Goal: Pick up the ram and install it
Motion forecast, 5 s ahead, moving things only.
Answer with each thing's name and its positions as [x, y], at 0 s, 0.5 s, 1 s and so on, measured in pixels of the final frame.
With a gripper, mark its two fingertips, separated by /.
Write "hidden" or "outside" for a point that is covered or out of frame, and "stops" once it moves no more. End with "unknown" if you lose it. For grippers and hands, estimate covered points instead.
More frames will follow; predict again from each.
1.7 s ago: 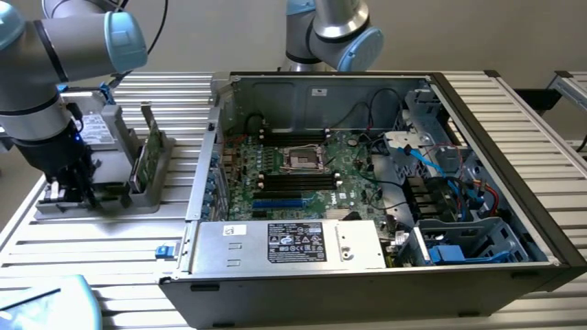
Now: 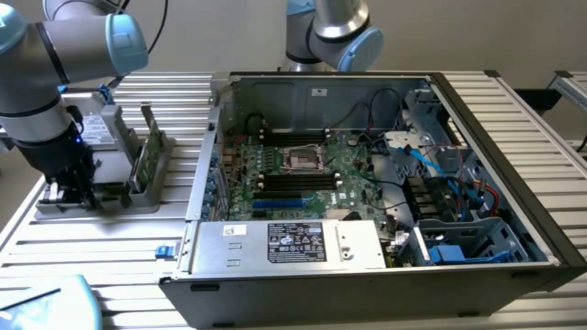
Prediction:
green RAM stick: [82, 202] [82, 202] [82, 201] [81, 200] [80, 198] [79, 196] [77, 193] [73, 189] [69, 184] [66, 178] [65, 170]
gripper: [87, 204]/[87, 206] [88, 204]/[87, 206] [87, 204]/[87, 205] [86, 202]/[85, 203] [85, 201]/[84, 202] [84, 199]/[83, 200] [82, 196]/[81, 198] [79, 193]/[79, 195] [75, 186]/[74, 188] [73, 179]/[72, 181] [72, 171]/[71, 173]

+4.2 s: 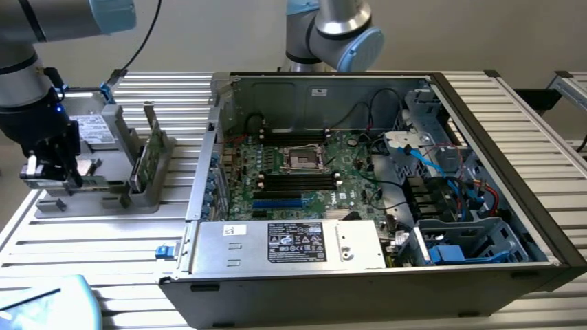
green RAM stick: [67, 182] [65, 174] [64, 166] [64, 160] [67, 155] [70, 149] [73, 142] [79, 137] [86, 131] [93, 125] [101, 121]
gripper: [74, 184]/[73, 186] [72, 176]/[71, 178] [72, 168]/[71, 170] [74, 163]/[73, 164] [78, 158]/[77, 160] [80, 151]/[79, 153] [83, 144]/[82, 146] [91, 139]/[90, 141] [98, 134]/[97, 135] [106, 128]/[105, 130] [114, 121]/[113, 123]

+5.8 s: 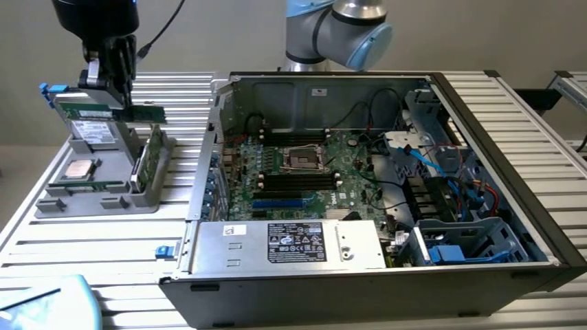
green RAM stick: [113, 113] [119, 112] [125, 112] [130, 113] [137, 114] [146, 114] [155, 115] [166, 115] [179, 116] [192, 116] [206, 117]
gripper: [126, 115]/[125, 117] [131, 115]/[130, 117] [137, 115]/[137, 116] [142, 115]/[142, 117] [149, 116]/[148, 118] [158, 117]/[157, 118] [168, 118]/[167, 119] [178, 118]/[178, 120] [189, 119]/[189, 121] [202, 120]/[201, 122] [216, 120]/[216, 122]

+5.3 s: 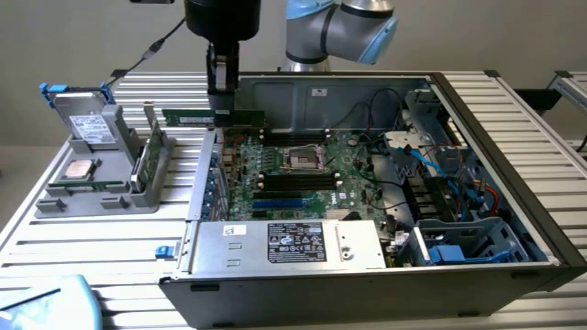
green RAM stick: [214, 117] [229, 118] [246, 119] [264, 121] [281, 124] [295, 125] [305, 125] [305, 127] [305, 129] stops
gripper: [225, 121]/[225, 122] [240, 121]/[240, 122] [256, 121]/[256, 123] [273, 123]/[273, 125] [289, 127]/[290, 128] [305, 129]/[305, 130] [313, 126]/[313, 127] [312, 125]/[313, 126] [311, 128]/[312, 130] [311, 132]/[311, 133] [310, 134]/[311, 136]

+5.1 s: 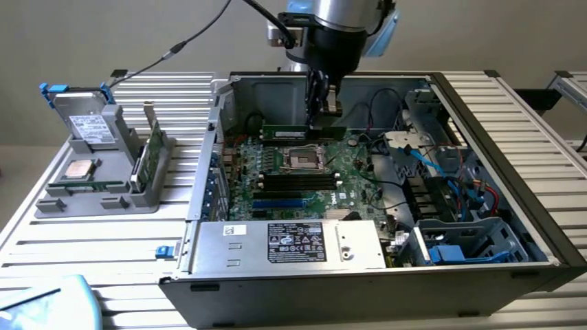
green RAM stick: [304, 133] [304, 136] [304, 140] [303, 143] [303, 146] [303, 148] [303, 150] [302, 152] [302, 155] [302, 158] [301, 160]
gripper: [310, 135]/[311, 136] [310, 139]/[311, 140] [310, 142]/[310, 144] [310, 146]/[310, 148] [309, 149]/[309, 150] [308, 152]/[309, 153] [308, 154]/[308, 155] [307, 155]/[308, 157] [307, 158]/[307, 160] stops

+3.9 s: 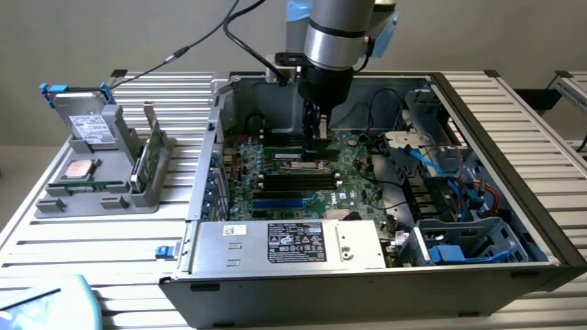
green RAM stick: [302, 154] [302, 158] [301, 160] [300, 162] [300, 164] [299, 168] [299, 171] stops
gripper: [307, 158]/[307, 159] [307, 160]/[307, 161] [306, 162]/[306, 164] [306, 164]/[306, 165] [305, 166]/[306, 168] [305, 170]/[305, 172] [305, 174]/[305, 175] stops

